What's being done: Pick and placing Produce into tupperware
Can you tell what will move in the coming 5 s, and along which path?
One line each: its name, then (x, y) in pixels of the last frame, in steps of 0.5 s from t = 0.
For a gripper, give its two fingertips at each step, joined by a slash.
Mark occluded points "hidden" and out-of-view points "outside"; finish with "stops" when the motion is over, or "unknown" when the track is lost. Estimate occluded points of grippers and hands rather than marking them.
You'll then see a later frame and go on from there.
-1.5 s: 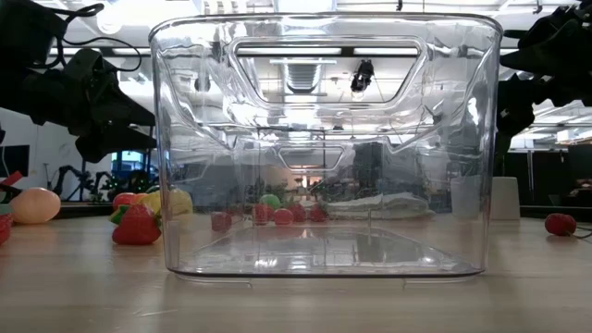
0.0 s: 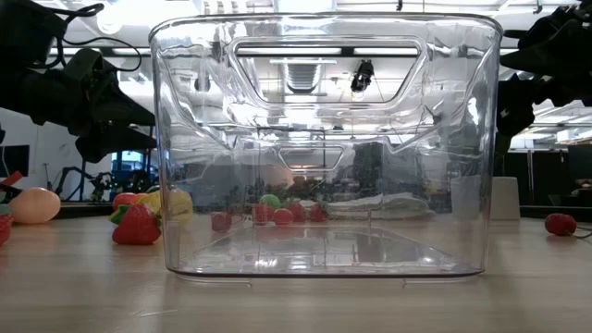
robot's right gripper: (497, 65)/(476, 89) (497, 65)/(476, 89) (497, 65)/(476, 89) (497, 65)/(476, 89) (497, 65)/(476, 89) (497, 65)/(476, 89) (497, 65)/(476, 89) (484, 4)/(467, 32) outside/(474, 0) (452, 60)/(464, 77) (497, 102)/(524, 120)

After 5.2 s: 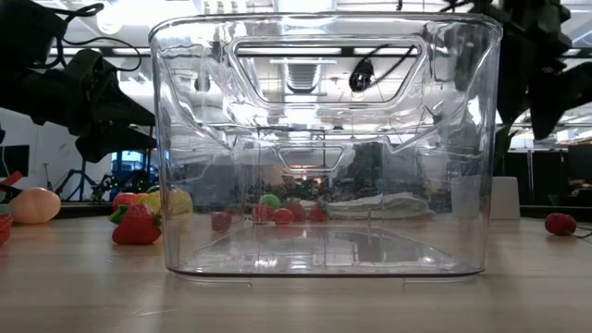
red cherry with stem: (561, 224) (561, 224) (561, 224) (561, 224) (562, 224) (562, 224) (485, 188) (407, 152) (335, 142) (290, 216) (291, 216)
robot's right gripper: (510, 125)/(541, 138) (540, 201)/(571, 199) (531, 214)/(563, 212) (532, 227)/(576, 223) (537, 233)/(568, 230) (554, 234)/(573, 232) (530, 220)/(541, 220) (385, 87)/(391, 95) (318, 115)/(335, 133) (439, 103)/(470, 103) (573, 138)/outside

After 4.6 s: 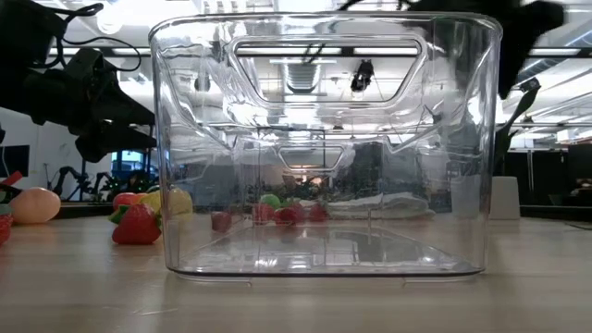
red cherry with stem: hidden hidden hidden hidden hidden hidden hidden hidden (507, 179) (418, 125) (355, 174)
robot's right gripper: (472, 99)/(503, 98) (588, 158)/outside outside (585, 190)/outside outside outside outside (584, 230)/outside (576, 225)/outside (367, 74)/(377, 85) (309, 101)/(330, 121)

